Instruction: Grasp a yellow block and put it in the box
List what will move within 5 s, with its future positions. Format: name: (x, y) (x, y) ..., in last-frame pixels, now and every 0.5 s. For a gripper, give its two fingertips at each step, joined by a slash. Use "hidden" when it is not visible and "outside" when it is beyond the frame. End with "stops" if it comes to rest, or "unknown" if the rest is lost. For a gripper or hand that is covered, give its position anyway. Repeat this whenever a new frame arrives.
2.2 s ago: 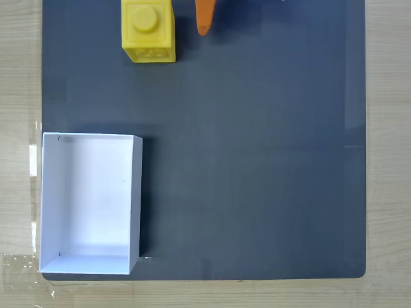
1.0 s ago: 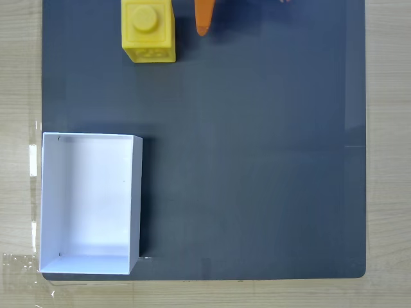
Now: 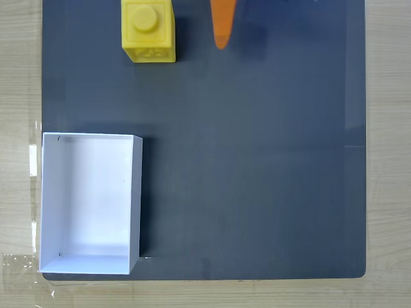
yellow block: (148, 30) (148, 30) (148, 30) (148, 30) (148, 30) (148, 29) (147, 26) (149, 23) (151, 19) (150, 20) (148, 33)
gripper: (222, 45)/(222, 47) (191, 57)/(189, 60) (133, 38)/(131, 42) (118, 28)/(118, 33) (130, 17)/(146, 65) (145, 9)/(166, 55) (148, 4)/(170, 50) outside/(179, 33) outside/(177, 19) outside/(168, 15) (152, 4)/(163, 24)

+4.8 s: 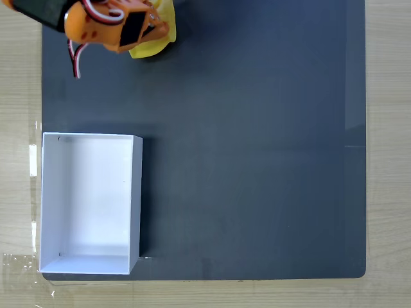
yellow block: (147, 24) (149, 47) (156, 83) (96, 168) (37, 205) (67, 211) (91, 216) stops
gripper: outside/(164, 20) (158, 17)/(170, 37) (174, 39)/(191, 57) (92, 150)/(105, 171) (63, 181)/(67, 202) (76, 187)/(80, 206) (82, 189)/(92, 231) (50, 151)/(48, 172) outside (197, 27)/(197, 28) (191, 30)/(191, 32)

